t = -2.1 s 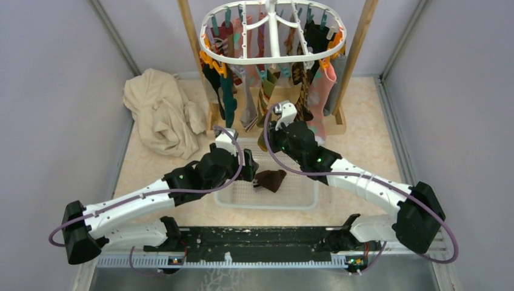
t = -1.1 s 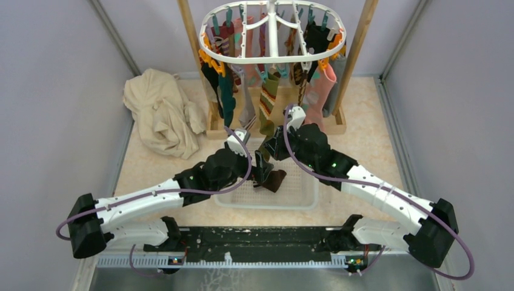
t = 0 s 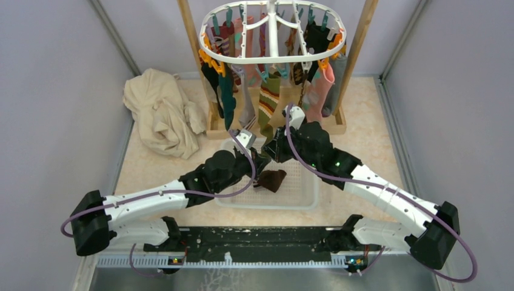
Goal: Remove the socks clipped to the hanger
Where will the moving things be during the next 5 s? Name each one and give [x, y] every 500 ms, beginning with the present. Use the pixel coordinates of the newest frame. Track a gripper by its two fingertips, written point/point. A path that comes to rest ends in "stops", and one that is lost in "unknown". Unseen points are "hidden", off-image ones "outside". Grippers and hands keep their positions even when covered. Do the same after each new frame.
olive striped sock: [268, 113] [269, 109] [268, 110] [267, 109] [265, 107] [263, 107] [263, 106] [262, 105] [262, 107] [260, 137] [261, 155]
robot's left gripper: [270, 158]/[270, 158] [271, 155]/[271, 155] [269, 155]/[269, 155] [267, 146]/[267, 146] [265, 144]/[265, 144] [261, 144]/[261, 144] stops
robot's right gripper: [262, 147]/[263, 147] [266, 139]/[277, 135] [269, 116]/[288, 107] [253, 78]/[270, 69] [251, 74]/[267, 67] [252, 74]/[268, 67] [251, 72]/[268, 64] [248, 73]/[266, 64] [250, 66]/[260, 62] [253, 63]/[255, 63] [249, 78]/[266, 70]

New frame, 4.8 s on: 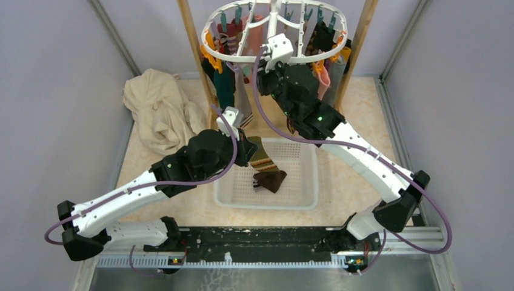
olive striped sock: [261, 154] [261, 155] [265, 161] [259, 169] [256, 174] stops
brown and yellow argyle sock: [295, 99] hidden [308, 94] [308, 96] [304, 100] [301, 100] [297, 100] stops
grey sock with striped cuff: [243, 99] [253, 105] [258, 105] [254, 104] [251, 104] [247, 103] [244, 101] stops
robot's left gripper: [259, 145]/[259, 145] [260, 146]/[260, 146] [257, 150]/[258, 150] [245, 167]/[247, 167] [231, 174]/[253, 178] [228, 165]/[250, 168] [223, 170]/[245, 173] [226, 171]/[247, 174] [226, 171]/[247, 174] [230, 170]/[251, 174] [243, 159]/[264, 165]
robot's right gripper: [253, 68]/[259, 65] [259, 95]/[277, 88] [283, 120]/[301, 115] [286, 143]/[302, 139] [286, 149]/[302, 145] [288, 154]/[304, 150] [288, 159]/[304, 155] [287, 160]/[303, 157] [288, 160]/[303, 156] [292, 159]/[307, 156] [292, 140]/[310, 136]

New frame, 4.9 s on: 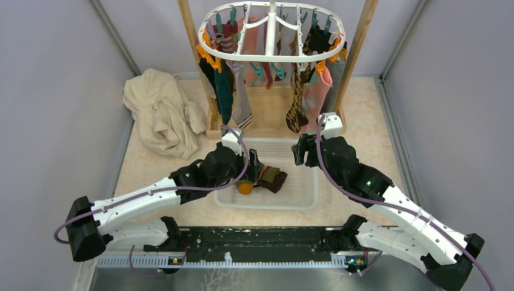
robot's left gripper: [242, 160]/[263, 165] [244, 157]/[264, 163] [243, 157]/[264, 163] [251, 154]/[272, 162] [268, 139]/[287, 149] [281, 127]/[301, 138] [279, 123]/[298, 132] [289, 130]/[289, 130] [286, 132]/[286, 132] stops
robot's right gripper: [293, 146]/[310, 143] [290, 118]/[306, 116] [288, 113]/[303, 111] [291, 116]/[294, 115] [293, 119]/[294, 119] [294, 120]/[295, 119] [293, 120]/[294, 120] [289, 123]/[292, 122] [291, 128]/[306, 125] [298, 114]/[313, 110] [290, 77]/[306, 74]

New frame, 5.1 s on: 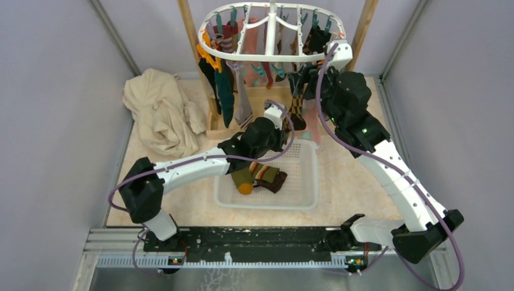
brown and yellow argyle sock: [296, 102] [297, 102] [297, 103] [295, 104] [295, 116] [286, 134] [279, 145] [277, 153] [283, 157] [289, 165] [290, 170]
robot's left gripper: [286, 135]/[286, 135] [286, 134]/[286, 134] [286, 135]/[286, 135] [285, 136]/[285, 136] [285, 137]/[285, 137] [284, 138]/[284, 138] [279, 134]/[279, 134] [279, 142]/[279, 142] [287, 153]/[287, 153] [275, 181]/[290, 186] [273, 175]/[288, 184]
robot's right gripper: [288, 73]/[305, 70] [288, 67]/[304, 65] [289, 63]/[302, 61] [288, 61]/[303, 59] [295, 58]/[299, 57] [295, 59]/[300, 59] [291, 82]/[310, 80] [302, 114]/[320, 113] [308, 125]/[325, 125] [305, 136]/[322, 135] [299, 149]/[315, 148]

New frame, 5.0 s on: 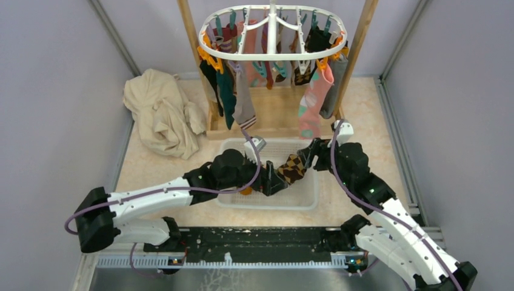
robot's left gripper: [272, 175]/[287, 184] [256, 183]/[270, 192] [248, 179]/[262, 189] [232, 172]/[250, 179] [230, 164]/[250, 169] [222, 165]/[241, 169] [221, 170]/[239, 174] [220, 171]/[238, 174] [220, 172]/[238, 176] [227, 140]/[246, 147] [218, 135]/[233, 145]
robot's right gripper: [299, 150]/[314, 149] [289, 166]/[302, 165] [275, 181]/[289, 179] [266, 174]/[280, 171] [268, 167]/[283, 163] [252, 149]/[267, 141] [237, 135]/[252, 125] [236, 125]/[254, 117] [243, 117]/[251, 114] [246, 116]/[247, 116] [247, 117]/[248, 117]

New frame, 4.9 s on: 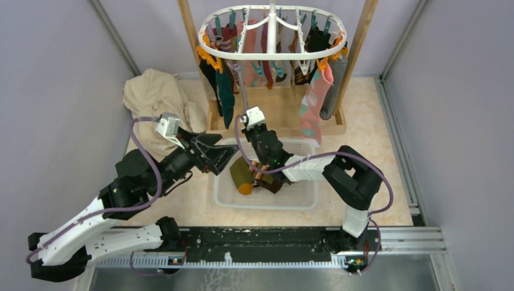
grey sock with striped cuff: [244, 100] [246, 101] [249, 102] [253, 103] [255, 103] [257, 104] [256, 104] [256, 103] [254, 104] [248, 111] hidden
robot's left gripper: [222, 136]/[238, 145] [216, 130]/[232, 140] [233, 107]/[258, 109] [232, 86]/[260, 84] [222, 74]/[248, 69] [233, 74]/[258, 70] [232, 70]/[257, 66] [229, 69]/[253, 63] [232, 66]/[245, 63] [240, 64]/[240, 64] [240, 67]/[244, 66]
robot's right gripper: [247, 116]/[248, 116] [250, 120]/[250, 120] [254, 121]/[255, 121] [263, 118]/[263, 118] [265, 119]/[266, 119] [267, 120]/[268, 120] [268, 120]/[268, 120] [267, 121]/[268, 121] [267, 122]/[268, 122] [268, 124]/[269, 124] [271, 130]/[272, 130]

